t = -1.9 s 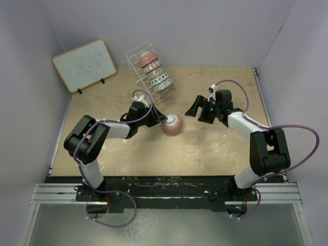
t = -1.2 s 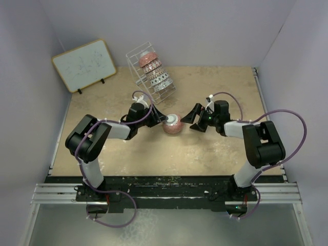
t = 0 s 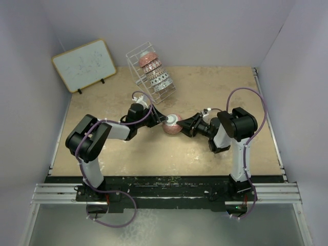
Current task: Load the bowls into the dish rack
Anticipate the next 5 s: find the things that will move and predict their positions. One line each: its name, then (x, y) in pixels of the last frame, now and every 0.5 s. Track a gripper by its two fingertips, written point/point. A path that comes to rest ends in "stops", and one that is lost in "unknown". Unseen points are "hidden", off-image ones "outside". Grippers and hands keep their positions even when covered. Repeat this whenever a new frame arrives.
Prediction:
pink patterned bowl: (173, 124) (171, 123) (170, 122) (168, 120) (165, 102) (161, 62) (157, 50) (153, 48) (150, 55) (152, 64) (139, 89)
robot's left gripper: (162, 121)/(166, 119) (159, 120)/(164, 118) (156, 121)/(162, 118) (153, 128)/(160, 125) (140, 119)/(152, 118) (113, 114)/(129, 114) (101, 122)/(119, 122) (100, 124)/(117, 124) (118, 112)/(135, 115) (131, 107)/(146, 110) (136, 102)/(150, 106)
robot's right gripper: (177, 123)/(177, 127) (176, 120)/(176, 123) (174, 113)/(174, 115) (167, 115)/(167, 115) (166, 103)/(166, 103) (162, 59)/(162, 59) (152, 44)/(152, 44) (150, 42)/(150, 42) (147, 46)/(147, 46) (157, 57)/(157, 57) (143, 82)/(143, 82)

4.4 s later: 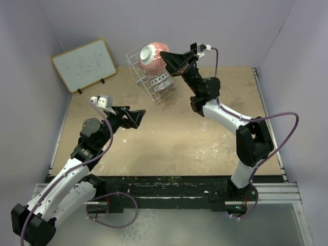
pink patterned bowl: (155, 58) (139, 89) (141, 90) (144, 92) (143, 91) (142, 80) (142, 67) (142, 54) (142, 52) stops
robot's left gripper: (129, 106)/(144, 110) (136, 102)/(149, 106) (133, 101)/(147, 104) (132, 102)/(147, 105) (131, 102)/(146, 105) (113, 108)/(129, 112) (97, 117)/(114, 122) (93, 123)/(112, 127) (92, 124)/(111, 129) stops
robot's right gripper: (159, 53)/(159, 53) (144, 81)/(144, 81) (145, 83)/(144, 83) (148, 85)/(148, 85) (151, 86)/(150, 86) (145, 61)/(145, 61) (141, 43)/(141, 43) (141, 46)/(141, 46) (142, 46)/(142, 46) (143, 44)/(143, 44) (146, 42)/(146, 42)

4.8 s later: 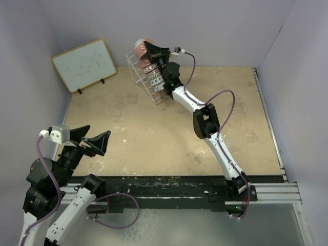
robot's left gripper: (90, 125)/(109, 130) (89, 125)/(109, 130) (89, 125)/(109, 130) (89, 124)/(108, 130) (89, 124)/(108, 130) (88, 124)/(108, 130) (88, 124)/(108, 129) (90, 123)/(109, 128) (91, 122)/(110, 126) (100, 120)/(118, 122) (112, 116)/(130, 117)
robot's right gripper: (145, 43)/(145, 43) (146, 44)/(146, 44) (147, 46)/(147, 46) (148, 44)/(147, 47) (148, 43)/(148, 49) (148, 44)/(148, 51) (153, 46)/(153, 53) (161, 51)/(160, 59) (161, 52)/(161, 60) (168, 46)/(169, 54) (181, 57)/(189, 63)

